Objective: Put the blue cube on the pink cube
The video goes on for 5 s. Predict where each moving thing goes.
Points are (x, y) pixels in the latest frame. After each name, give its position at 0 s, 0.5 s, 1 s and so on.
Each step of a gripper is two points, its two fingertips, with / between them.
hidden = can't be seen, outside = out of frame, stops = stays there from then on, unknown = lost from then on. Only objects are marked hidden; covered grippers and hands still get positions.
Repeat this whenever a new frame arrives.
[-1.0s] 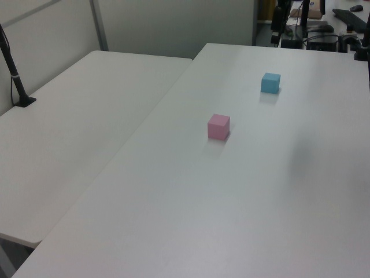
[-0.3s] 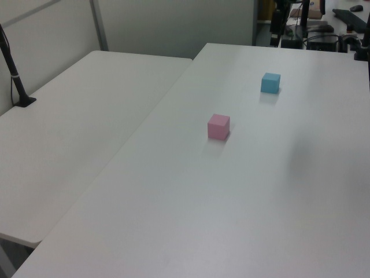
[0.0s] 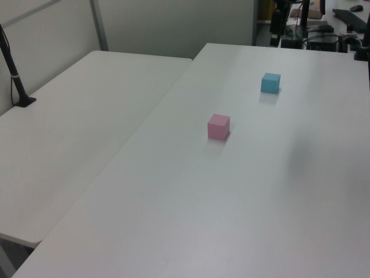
blue cube: (271, 83) (271, 83) (271, 83) (271, 83) (271, 83) (271, 83) (271, 83) (271, 83) (264, 86) (248, 79) (231, 94)
gripper: (280, 35)/(274, 46) (280, 35)/(274, 46) (279, 37)/(273, 48) (282, 35)/(278, 46) (289, 26)/(286, 37) (283, 43)/(279, 54) (275, 65)/(270, 77) (276, 73)/(271, 85) (269, 83)/(264, 90) (254, 76)/(249, 83) (235, 94)/(228, 101)

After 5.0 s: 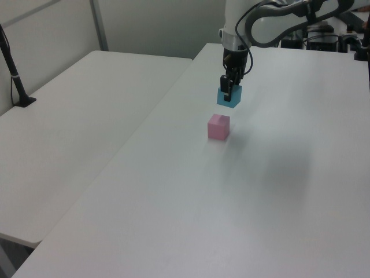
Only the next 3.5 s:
blue cube: (229, 96) (223, 106) (218, 112) (217, 114) stops
gripper: (234, 94)/(227, 101) (228, 102)/(222, 110) (223, 109)/(217, 117) (224, 104)/(215, 118) (242, 63)/(230, 74) (281, 21)/(267, 30) (301, 6)/(293, 15) (286, 19)/(278, 29)

